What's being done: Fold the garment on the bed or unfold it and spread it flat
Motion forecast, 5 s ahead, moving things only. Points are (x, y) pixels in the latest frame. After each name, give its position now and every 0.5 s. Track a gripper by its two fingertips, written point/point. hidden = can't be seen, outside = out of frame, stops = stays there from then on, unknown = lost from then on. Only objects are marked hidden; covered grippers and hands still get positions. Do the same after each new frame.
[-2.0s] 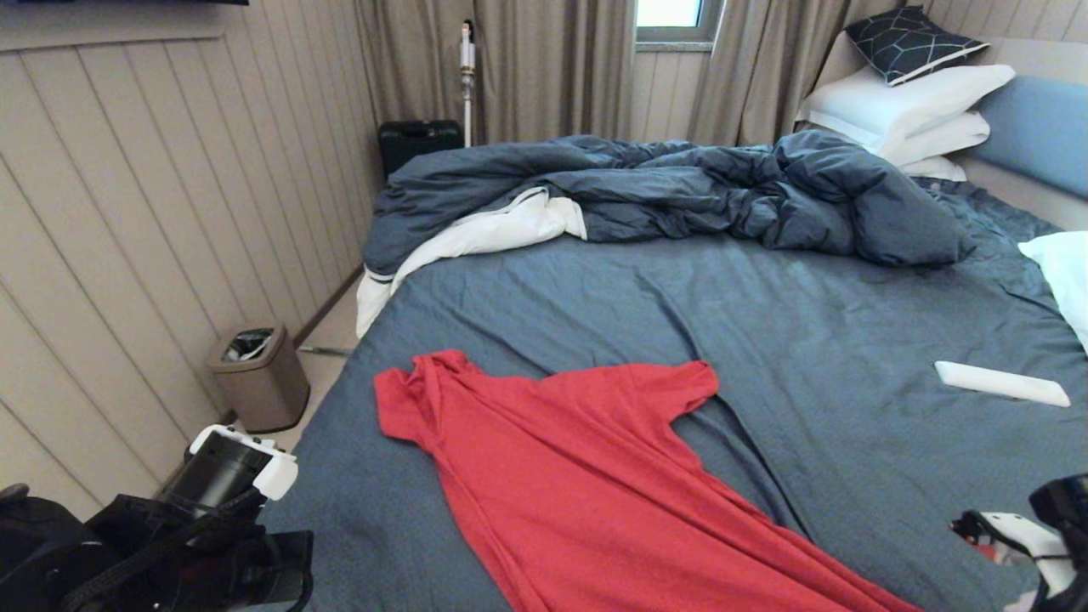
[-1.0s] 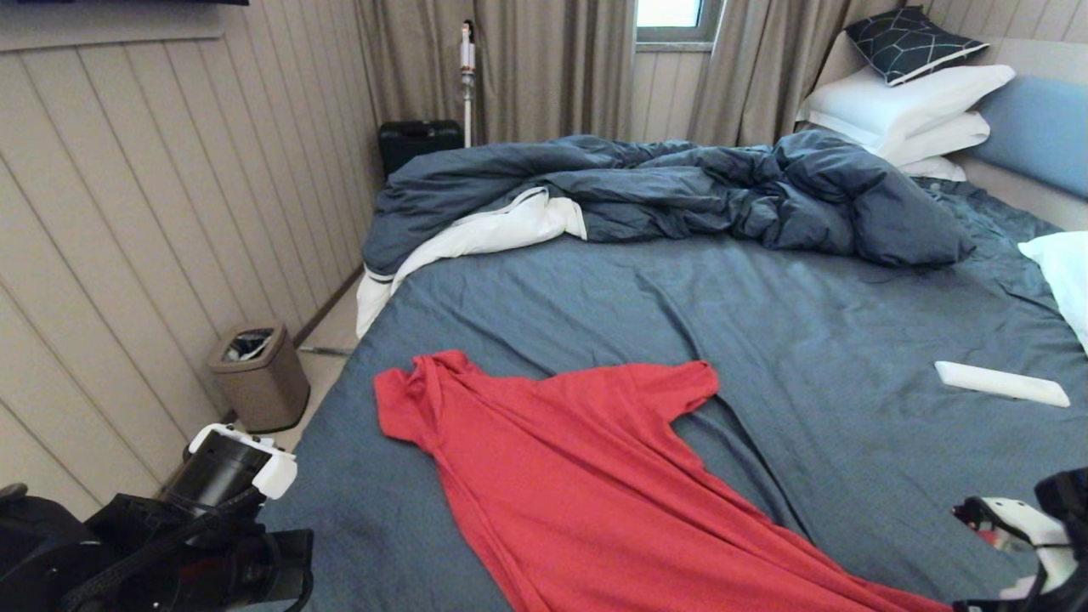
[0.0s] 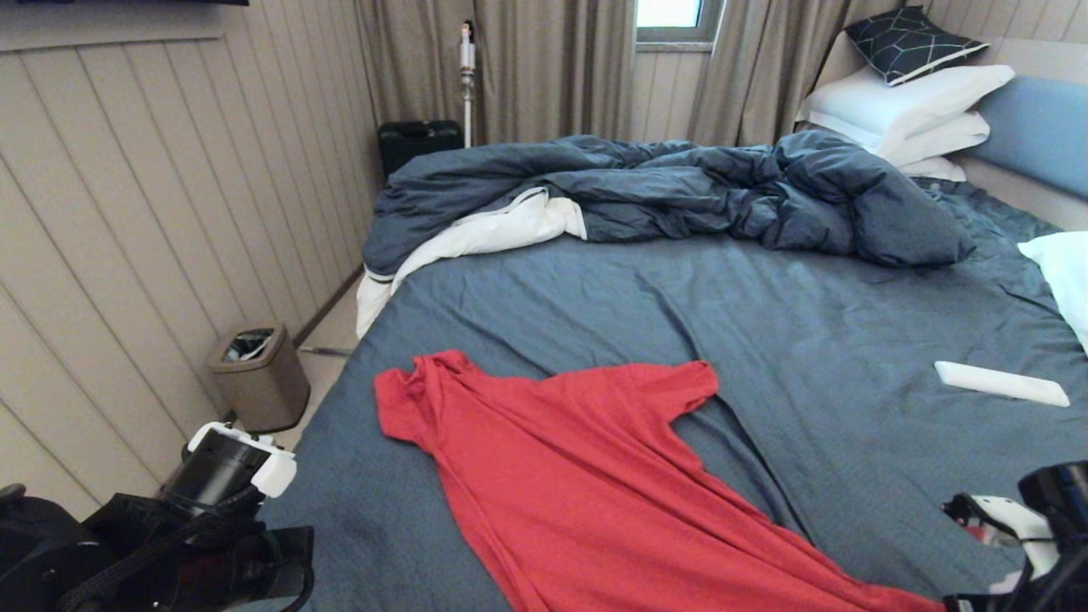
robot's left gripper: (277, 567)/(279, 567) (277, 566)/(279, 566) (281, 557)/(283, 556) (312, 497)/(314, 497) (361, 421)/(382, 420) (363, 411)/(416, 408) (346, 410)/(409, 406) (347, 412)/(413, 410) (364, 416)/(397, 416) (363, 429)/(365, 429) (299, 502)/(301, 502)
robot's right gripper: outside outside (836, 419)/(916, 434) (770, 384)/(848, 396) (761, 362)/(840, 372) (758, 363)/(838, 373) stops

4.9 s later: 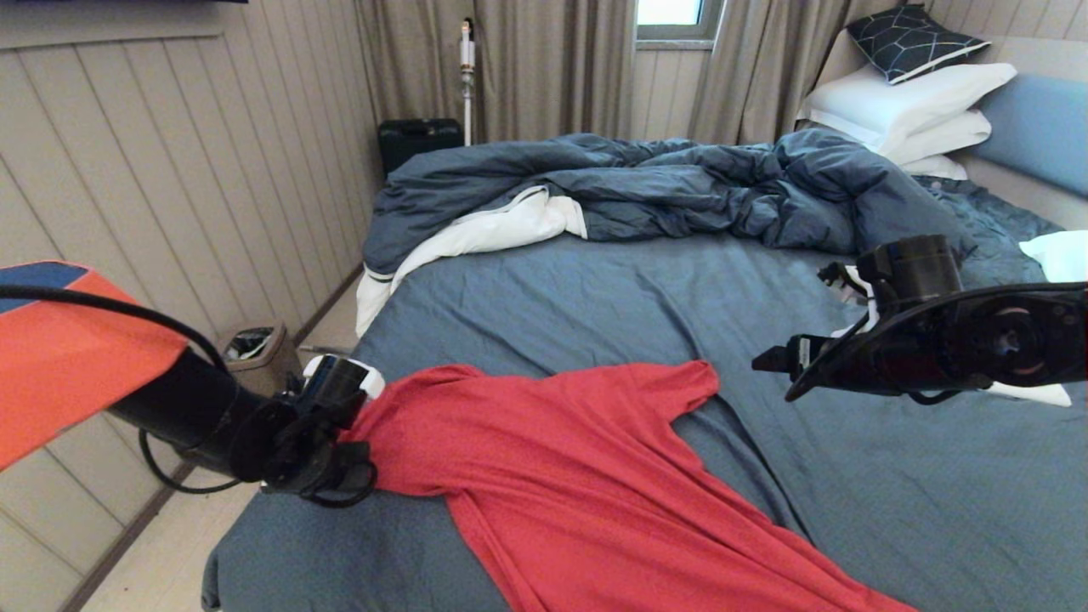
red T-shirt: (598, 510) (580, 515) (568, 518) stops
robot's left gripper: (320, 480)/(322, 480) (259, 550)/(262, 550) (238, 580)/(241, 580) (250, 563)/(253, 563) (262, 543)/(265, 543) (244, 537)/(292, 536) (231, 501)/(311, 495) (228, 488)/(276, 484) (236, 540)/(238, 540) (233, 558)/(236, 558) (235, 563)/(237, 562)
robot's right gripper: (756, 370)/(835, 380) (756, 369)/(836, 379) (754, 373)/(834, 382) (754, 374)/(833, 383) (754, 374)/(833, 382) (754, 374)/(833, 382) (754, 374)/(833, 382) (757, 385)/(837, 393) (783, 499)/(868, 504) outside outside

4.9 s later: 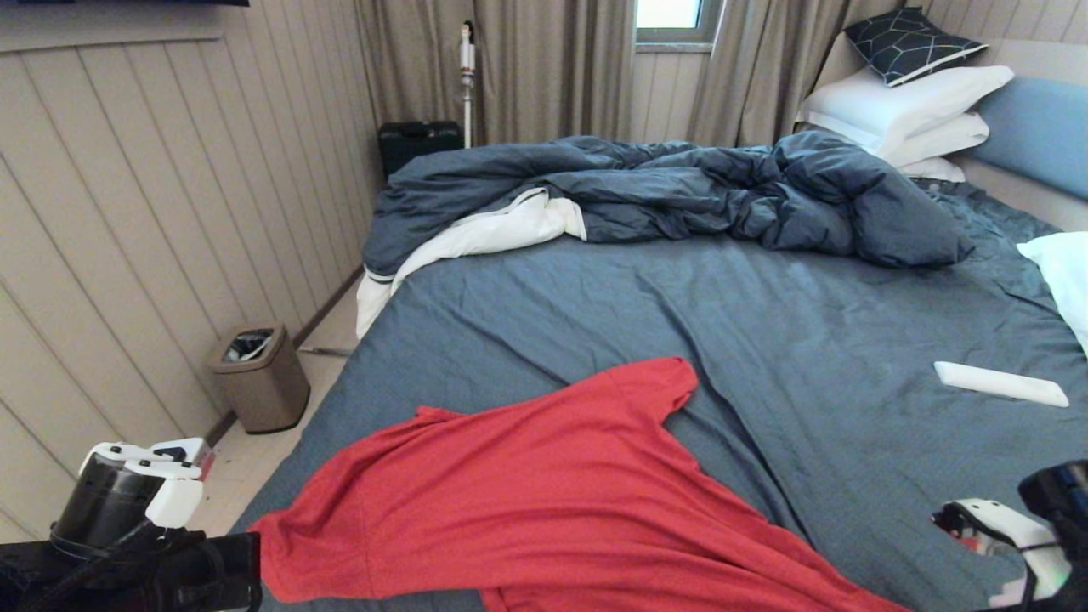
red T-shirt: (563, 520) (563, 520) (569, 519) (576, 518) (584, 517) (593, 511) (603, 505) (613, 499) stops
robot's right gripper: outside outside outside outside (911, 505)/(914, 505) (882, 363)/(885, 363) (848, 380)/(850, 380) (825, 387)/(867, 383) (822, 389)/(873, 393) (875, 563)/(878, 563) outside

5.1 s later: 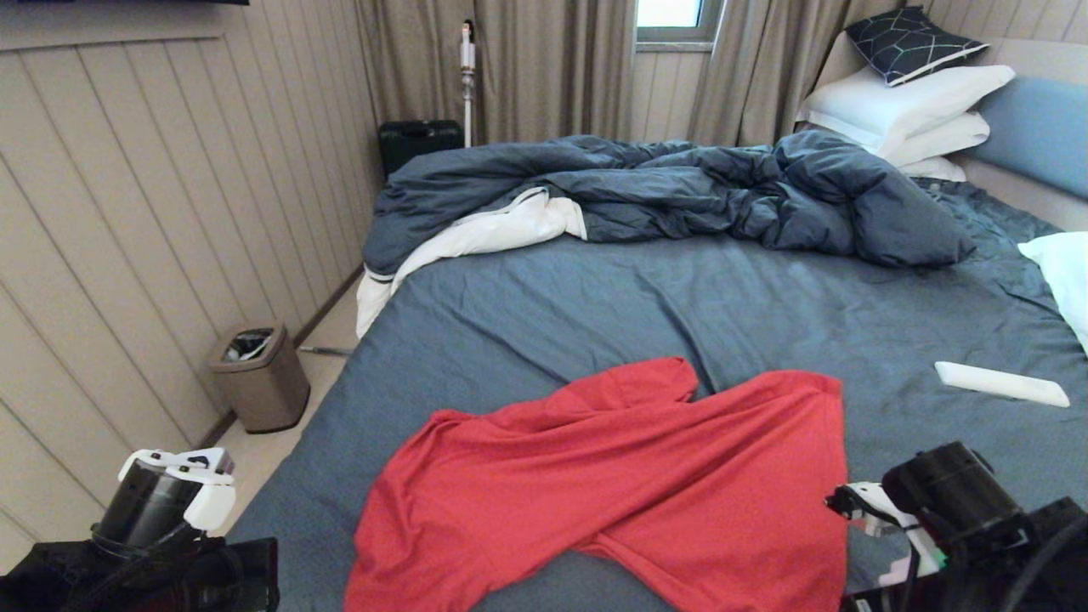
red T-shirt: (614, 498) (614, 498) (614, 498) (614, 498) (615, 499) (621, 502) (634, 507) (652, 513) (670, 518) stops
robot's right gripper: outside outside/(846, 605) outside/(839, 610) outside/(830, 606) outside outside outside outside outside outside (884, 510)/(947, 515)

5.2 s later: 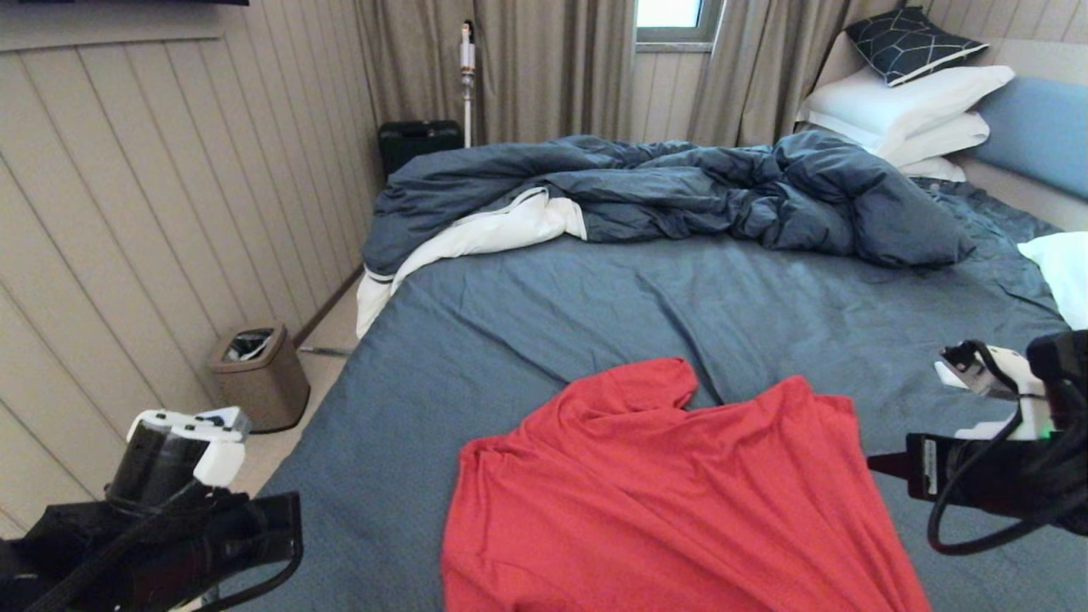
red T-shirt: (670, 518) (670, 518) (670, 518) (670, 518) (670, 518) (670, 518) (668, 518) (658, 523) (646, 527) stops
robot's left gripper: (280, 523)/(282, 523) (395, 395)/(397, 395) (434, 438)/(462, 441) (433, 451)/(489, 458) (428, 450)/(494, 458) (454, 451)/(459, 452) (450, 452)/(452, 452) (352, 521)/(353, 521) (309, 565)/(311, 565) (307, 546)/(339, 550) (316, 467)/(381, 472)
robot's right gripper: (873, 471)/(898, 474) (861, 464)/(863, 465) (862, 474)/(864, 475) (864, 488)/(866, 488) (870, 492)/(872, 493) (870, 497)/(872, 498) (871, 499)/(873, 500) stops

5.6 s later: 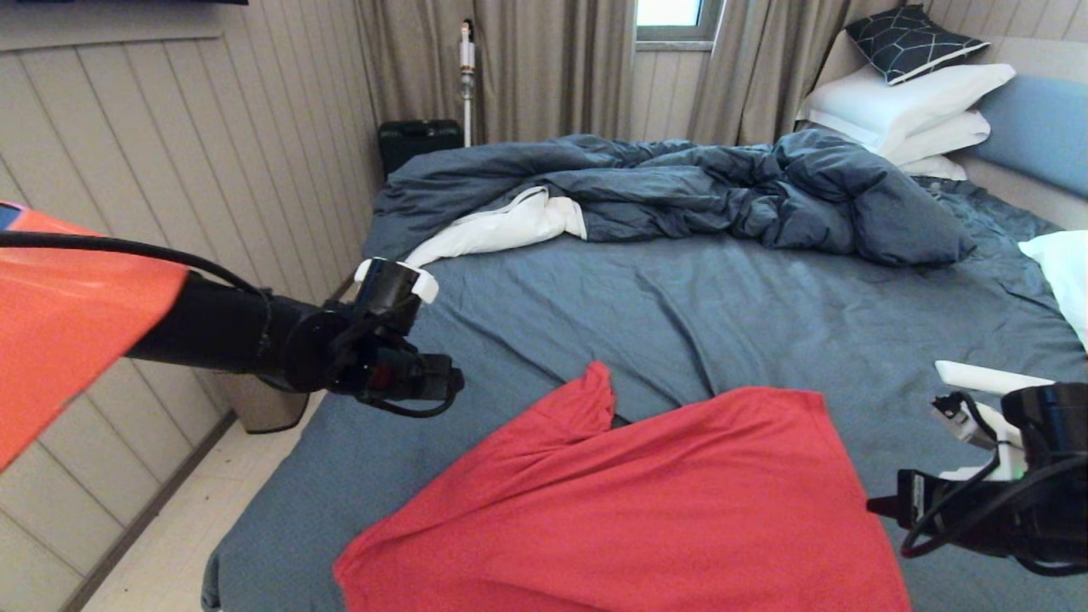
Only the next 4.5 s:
robot's left gripper: (388, 389)/(456, 393) (406, 407)/(473, 415) (409, 409)/(477, 417) (422, 418)/(483, 428) (464, 426)/(465, 426) (483, 444)/(484, 444) (496, 465)/(498, 466) (468, 413)/(469, 413) (470, 446)/(472, 447) (490, 479)/(492, 480)

